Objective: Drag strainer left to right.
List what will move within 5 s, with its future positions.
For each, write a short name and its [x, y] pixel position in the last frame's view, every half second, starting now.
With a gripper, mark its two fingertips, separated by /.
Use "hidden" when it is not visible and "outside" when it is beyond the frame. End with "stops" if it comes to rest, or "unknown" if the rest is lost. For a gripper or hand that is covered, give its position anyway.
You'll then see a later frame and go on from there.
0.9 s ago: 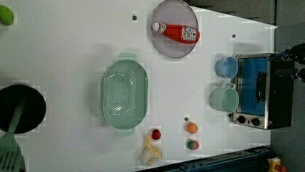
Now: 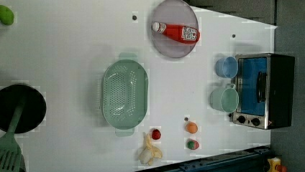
green oval strainer: [124, 95] [124, 95] [124, 95] [124, 95] [124, 95] [134, 95] [148, 96] [166, 91] [180, 91] [193, 91] [202, 92]
black robot gripper: outside [167, 105]/[185, 121] [148, 92]/[162, 114] [135, 83]/[143, 106] [132, 83]/[136, 105] [140, 84]/[143, 107] [154, 86]/[156, 107] [174, 81]/[175, 101] [186, 81]/[187, 101] [196, 82]/[198, 101] [205, 84]/[206, 103]

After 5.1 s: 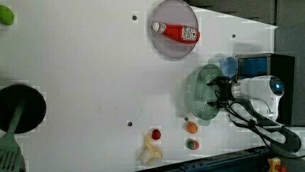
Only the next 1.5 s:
black robot gripper: [207, 85]/[207, 103] [214, 82]/[218, 101] [248, 79]/[256, 100] [280, 83]/[291, 103]

